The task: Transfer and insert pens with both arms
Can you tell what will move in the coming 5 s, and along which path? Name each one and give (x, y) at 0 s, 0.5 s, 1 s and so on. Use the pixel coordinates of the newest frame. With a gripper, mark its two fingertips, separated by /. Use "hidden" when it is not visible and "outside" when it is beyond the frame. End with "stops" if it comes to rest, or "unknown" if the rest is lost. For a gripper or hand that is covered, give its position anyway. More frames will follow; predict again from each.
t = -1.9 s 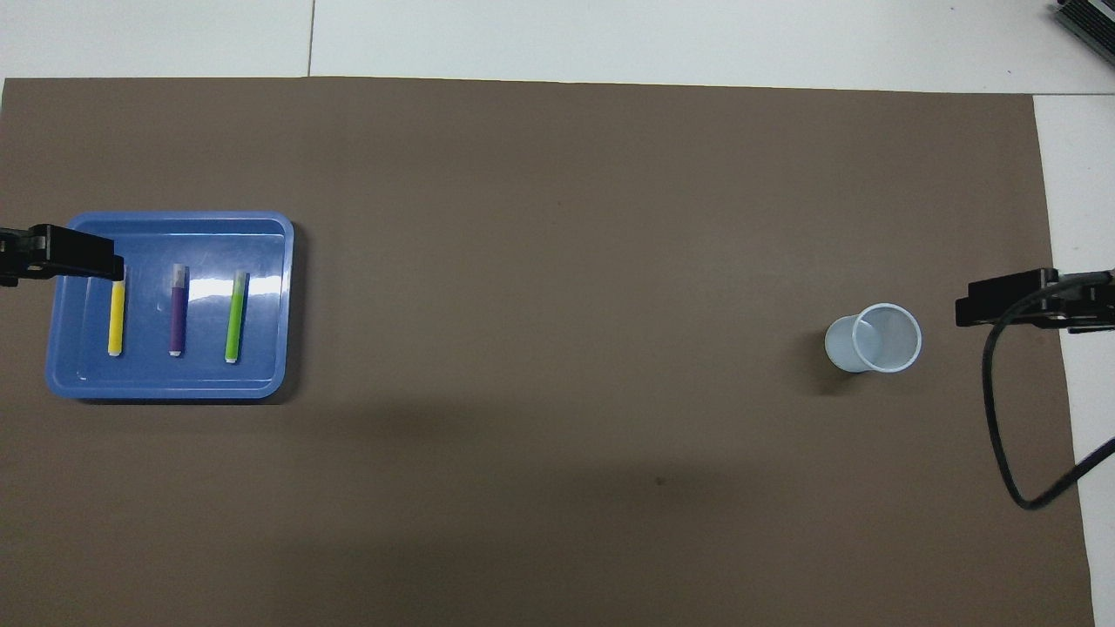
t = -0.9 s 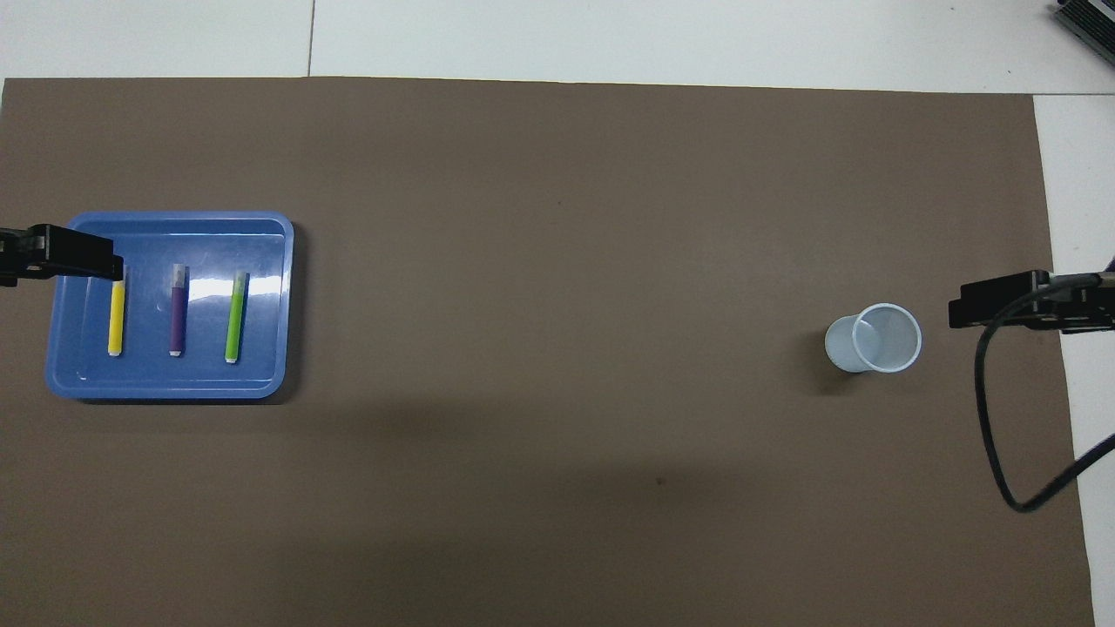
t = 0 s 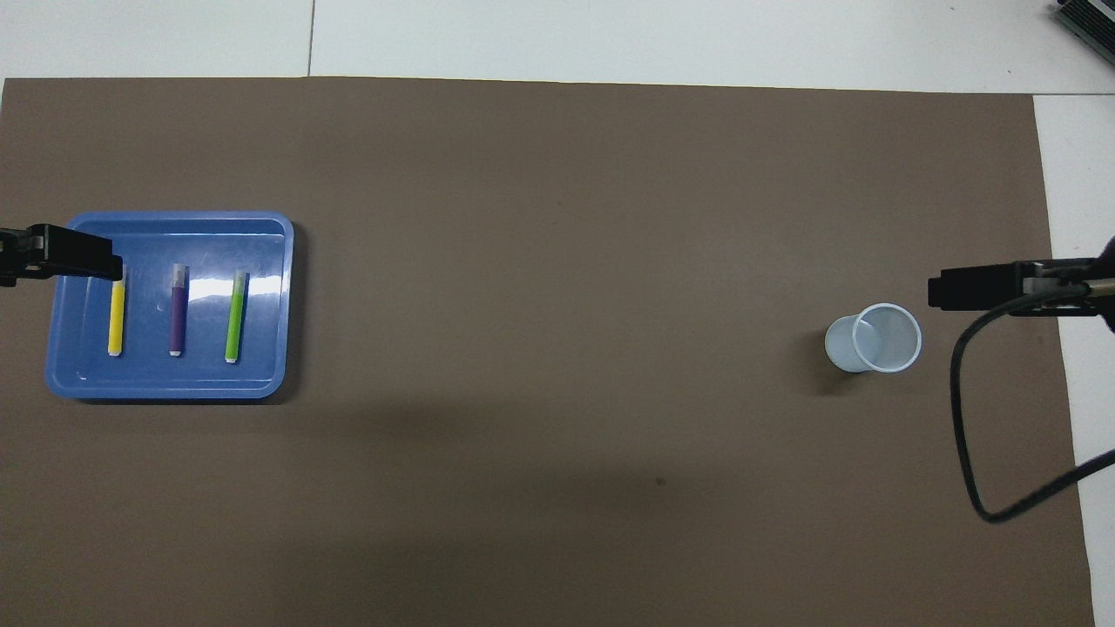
green pen: (235, 317) (235, 317) (235, 317) (235, 317) (235, 317) (235, 317) (235, 317) (234, 317) (232, 317) (232, 311) (230, 293)
robot's left gripper: (109, 267)/(9, 274) (104, 266)/(3, 275) (135, 282)/(43, 290) (178, 306)/(97, 312) (214, 305)/(140, 310) (229, 302)/(162, 306) (255, 303)/(193, 307) (256, 306)/(217, 309) (240, 305)/(226, 306) (241, 304)/(226, 305) (233, 278)/(221, 280)
robot's right gripper: (1047, 292)/(938, 292) (1017, 277)/(916, 284) (930, 267)/(848, 246) (810, 226)/(751, 181) (714, 242)/(662, 187) (688, 265)/(636, 211) (689, 257)/(640, 202) (682, 261)/(634, 204) (679, 260)/(631, 203) (631, 279)/(579, 225) (608, 299)/(552, 248)

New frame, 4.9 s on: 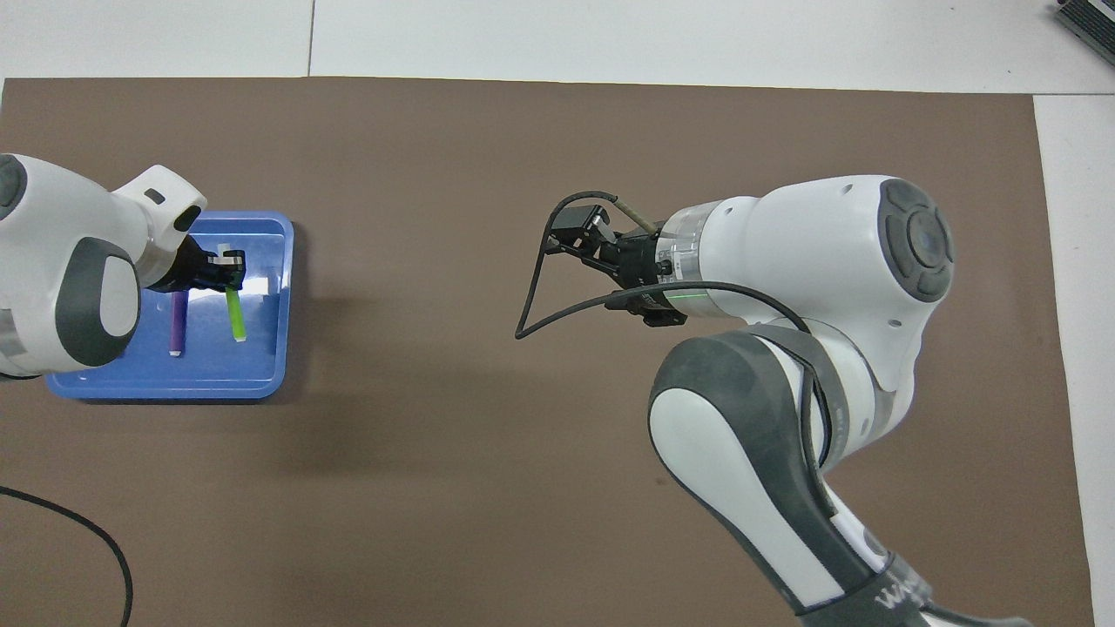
green pen: (232, 293) (220, 293) (233, 248) (249, 203) (297, 206) (355, 230) (367, 243) (371, 251) (375, 249) (369, 247) (365, 249)
robot's left gripper: (237, 282)/(225, 284) (219, 276)/(206, 280) (226, 231)/(218, 242) (237, 190)/(236, 207) (290, 194)/(292, 211) (336, 225)/(338, 242) (351, 241)/(353, 258) stops
robot's right gripper: (607, 298)/(551, 247) (609, 300)/(553, 248) (609, 298)/(552, 246) (544, 266)/(499, 199) (472, 266)/(432, 195) (445, 262)/(405, 188) (426, 242)/(389, 174) (409, 250)/(373, 190) (417, 238)/(386, 186) (408, 230)/(389, 199) (406, 232)/(383, 194)

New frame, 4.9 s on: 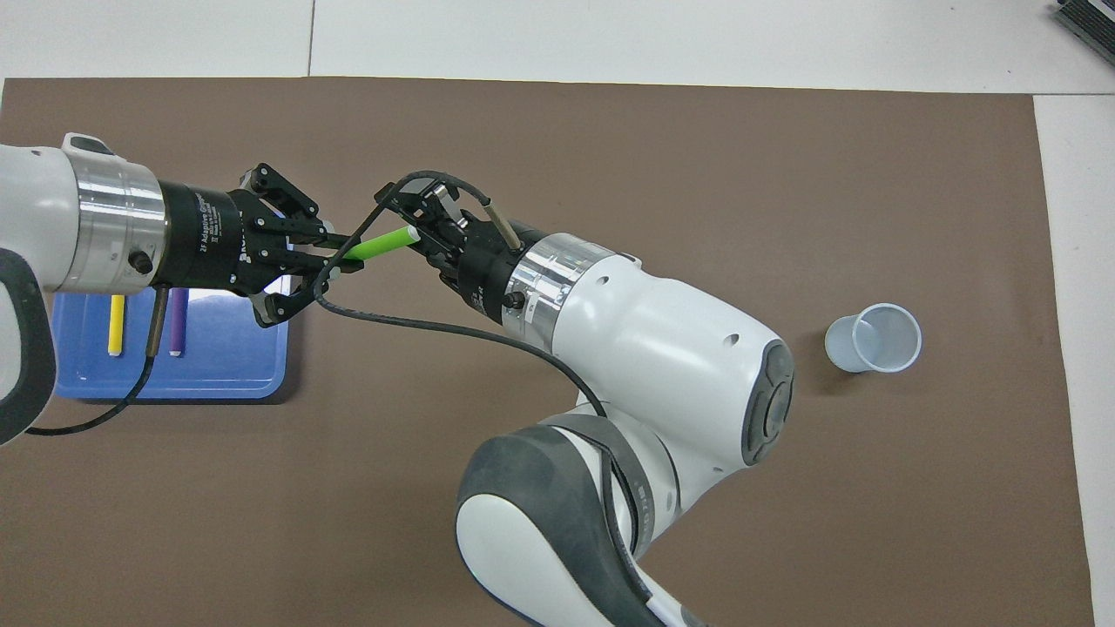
green pen: (366, 249) (362, 250) (362, 254) (360, 254) (357, 252) (358, 249) (371, 243) (447, 259) (636, 277) (798, 293) (874, 305)
robot's left gripper: (351, 244)/(354, 261) (349, 244)/(352, 261) (354, 247)/(356, 264) (349, 244)/(351, 261) (348, 244)/(351, 261) (350, 242)/(353, 262) (352, 221)/(361, 296) (350, 240)/(347, 316) (260, 270)/(226, 333) (177, 297)/(126, 333) (171, 298)/(116, 316)
robot's right gripper: (406, 232)/(383, 193) (397, 234)/(382, 210) (394, 247)/(369, 211) (384, 249)/(372, 233) (385, 247)/(374, 234) (390, 243)/(379, 230) (404, 232)/(394, 219) (475, 234)/(463, 225) (650, 251)/(636, 250) (801, 274)/(787, 281) (879, 286)/(866, 295)

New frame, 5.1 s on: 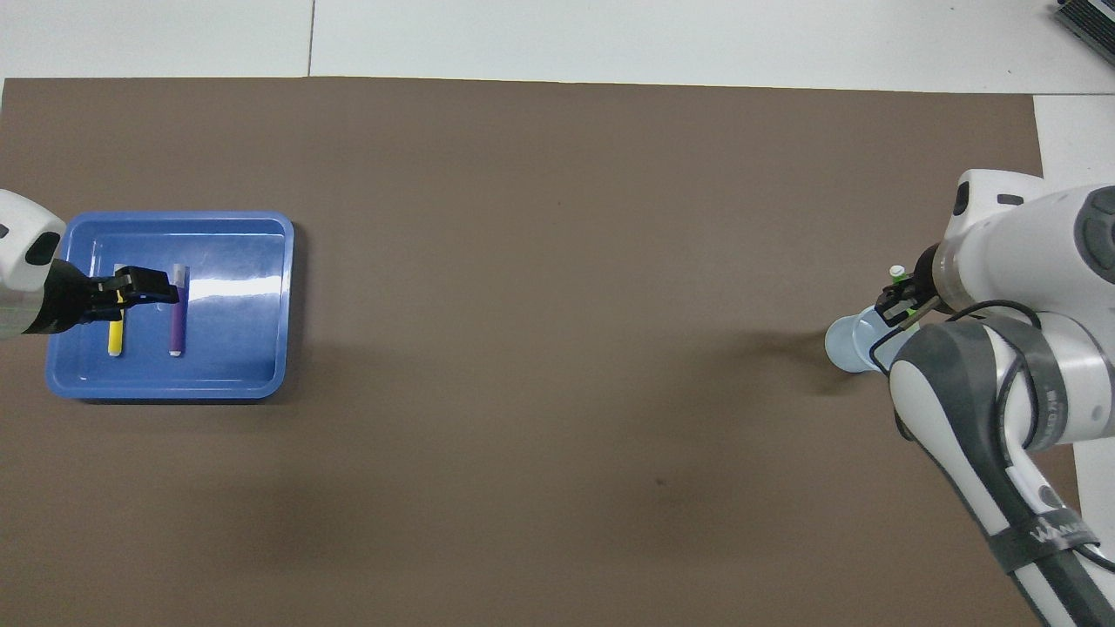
green pen: (895, 308) (889, 312) (874, 322) (869, 335) (868, 340) (868, 340) (868, 340) hidden hidden hidden (868, 340)
purple pen: (178, 310) (178, 310) (178, 310) (178, 310) (177, 310) (176, 310) (175, 311) (171, 307) (178, 290) (191, 272) (251, 243)
robot's left gripper: (170, 292)/(115, 309) (182, 278)/(130, 289) (186, 274)/(135, 282) (181, 278)/(135, 283) (187, 276)/(149, 281) (179, 274)/(165, 275) (178, 274)/(167, 275) (176, 274)/(165, 276) (177, 256)/(166, 262) (185, 238)/(179, 250) (227, 230)/(227, 245)
robot's right gripper: (904, 285)/(892, 293) (889, 290)/(876, 297) (878, 298)/(865, 305) (913, 280)/(855, 309) (868, 272)/(798, 295) (854, 284)/(785, 292) (803, 267)/(739, 257) (663, 288)/(609, 241) (616, 278)/(573, 219) (559, 279)/(522, 219) (504, 280)/(470, 214)

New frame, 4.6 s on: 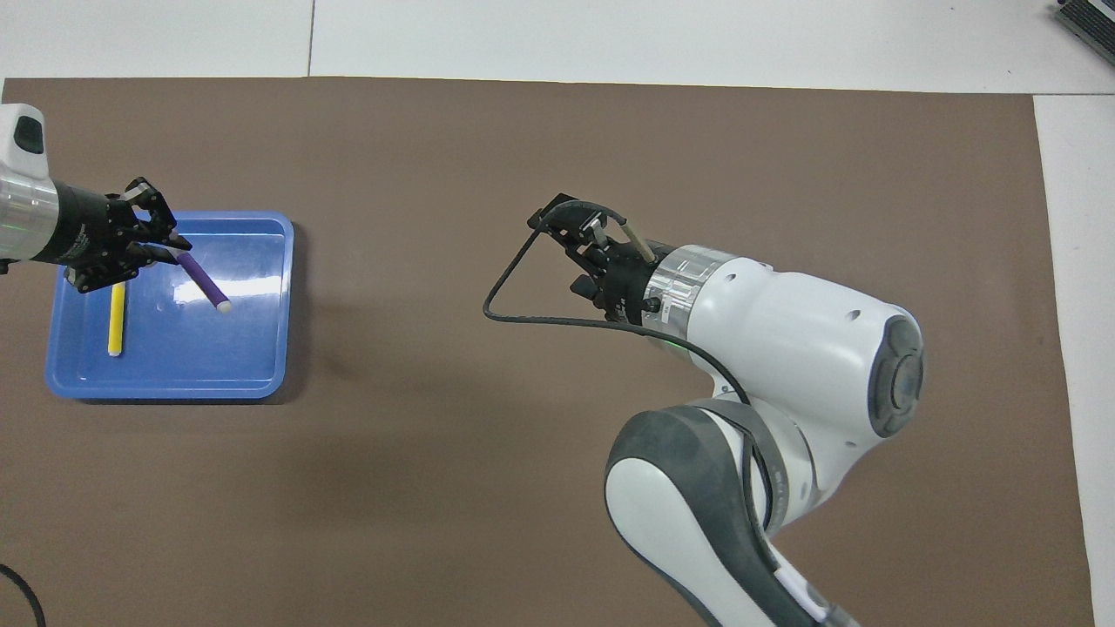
purple pen: (193, 270) (261, 238) (322, 240) (340, 253) (338, 269) (348, 275) (350, 275) (349, 275) (347, 275) (434, 282) (557, 291)
robot's left gripper: (189, 235)/(184, 248) (233, 230)/(234, 246) (291, 246)/(296, 261) (304, 263)/(309, 277) (309, 275)/(315, 290) (321, 279)/(326, 294) (322, 280)/(327, 295) (320, 279)/(325, 295) (315, 265)/(327, 310) (299, 244)/(321, 333) (272, 288)/(242, 371)
robot's right gripper: (552, 279)/(518, 218) (494, 285)/(459, 219) (442, 314)/(396, 251) (423, 294)/(373, 228) (404, 289)/(356, 234) (402, 275)/(358, 230) (397, 259)/(371, 235) (397, 249)/(386, 239) (398, 248)/(386, 237) (441, 246)/(428, 237) (561, 260)/(547, 258)

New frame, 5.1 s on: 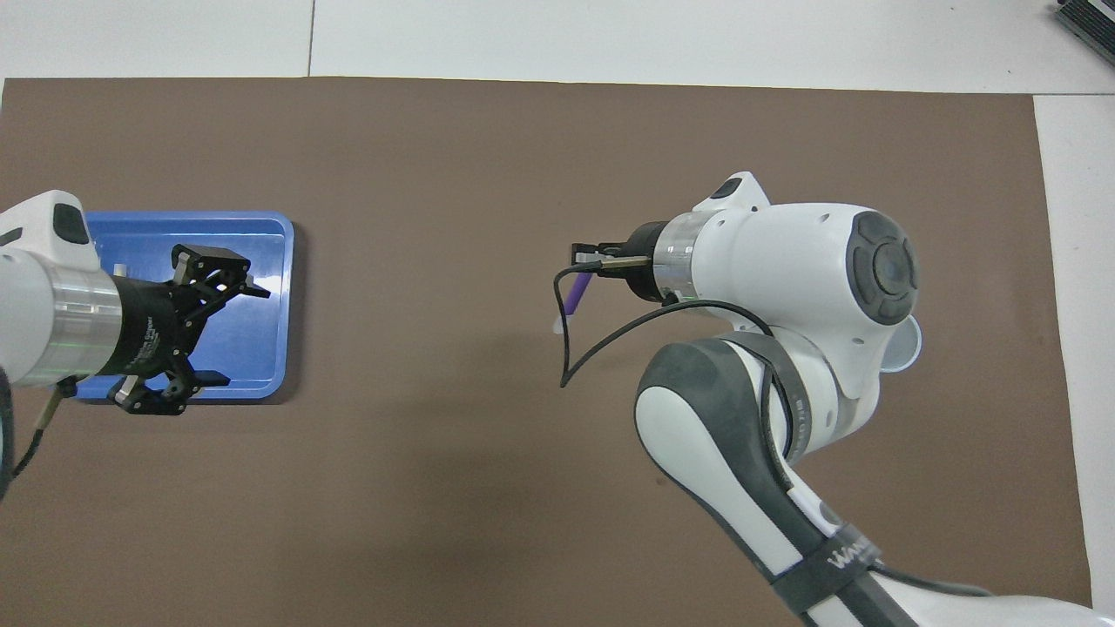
purple pen: (575, 293) (747, 303) hidden hidden hidden hidden hidden hidden hidden hidden hidden
robot's left gripper: (257, 292)/(222, 372) (188, 330)/(127, 379) (163, 335)/(97, 361) (138, 322)/(73, 336) (139, 304)/(75, 308) (139, 283)/(81, 285) (130, 280)/(72, 279) (138, 288)/(83, 289) (134, 286)/(101, 286) (122, 284)/(110, 284) (128, 286)/(116, 287)
robot's right gripper: (589, 260)/(575, 259) (770, 273)/(757, 280) (868, 295)/(856, 304) (870, 299)/(859, 308) (881, 294)/(848, 319) (901, 277)/(844, 318) (859, 286)/(797, 312) (844, 291)/(780, 311) (795, 290)/(730, 301) (746, 279)/(683, 273) (667, 293)/(608, 260)

